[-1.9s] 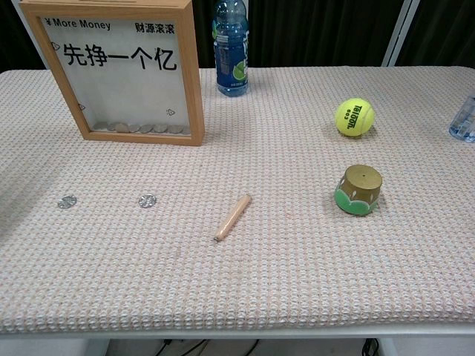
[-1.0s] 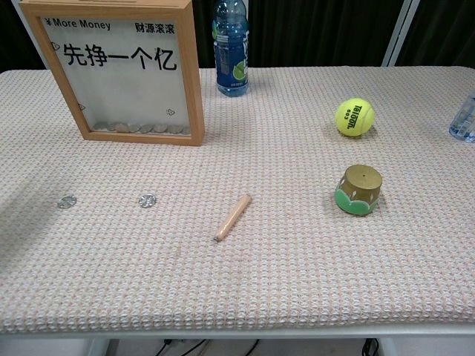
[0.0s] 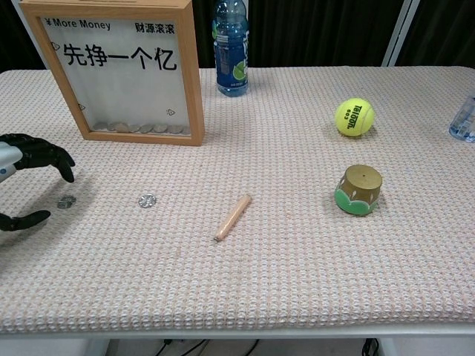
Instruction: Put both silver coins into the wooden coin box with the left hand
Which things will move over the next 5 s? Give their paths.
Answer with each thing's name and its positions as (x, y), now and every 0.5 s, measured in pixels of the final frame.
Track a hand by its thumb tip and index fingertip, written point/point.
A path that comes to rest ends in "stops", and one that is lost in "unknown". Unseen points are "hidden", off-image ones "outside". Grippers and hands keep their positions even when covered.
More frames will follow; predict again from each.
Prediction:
silver coin: (67, 202) (67, 202) (67, 202) (67, 201) (67, 200) (67, 200) (66, 200) (64, 199) (64, 197) (61, 187) (59, 181)
left robot hand: (49, 214)/(72, 181) (53, 218)/(72, 193) (54, 219)/(73, 195) (56, 217)/(73, 196) (57, 214)/(73, 197) (60, 210)/(73, 198) (68, 204)/(72, 191) (64, 202)/(62, 193) (65, 198)/(63, 193) (64, 189)/(61, 184) (63, 183)/(59, 179)

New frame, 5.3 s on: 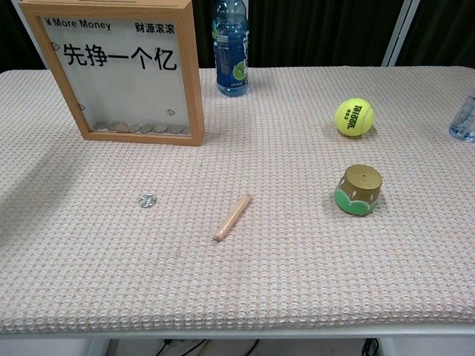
left robot hand: outside outside outside outside outside outside outside outside (29, 142)/(43, 115) (93, 198)/(116, 173) (127, 212)/(146, 190)

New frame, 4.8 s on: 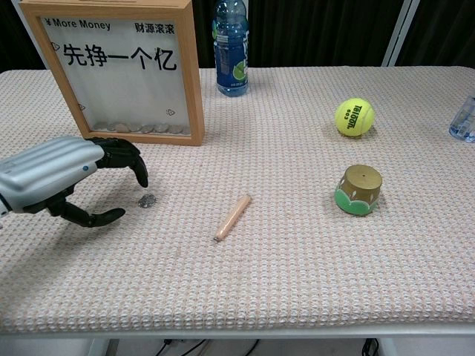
silver coin: (147, 201) (147, 201) (147, 201) (147, 201) (146, 202) (143, 203) (143, 203) (140, 199) (123, 183) hidden hidden
left robot hand: (124, 211)/(145, 186) (131, 214)/(147, 195) (133, 212)/(150, 197) (136, 208)/(151, 199) (142, 204)/(150, 202) (145, 206)/(149, 201) (145, 206)/(147, 195) (142, 200)/(141, 194) (124, 185)/(124, 180) outside outside

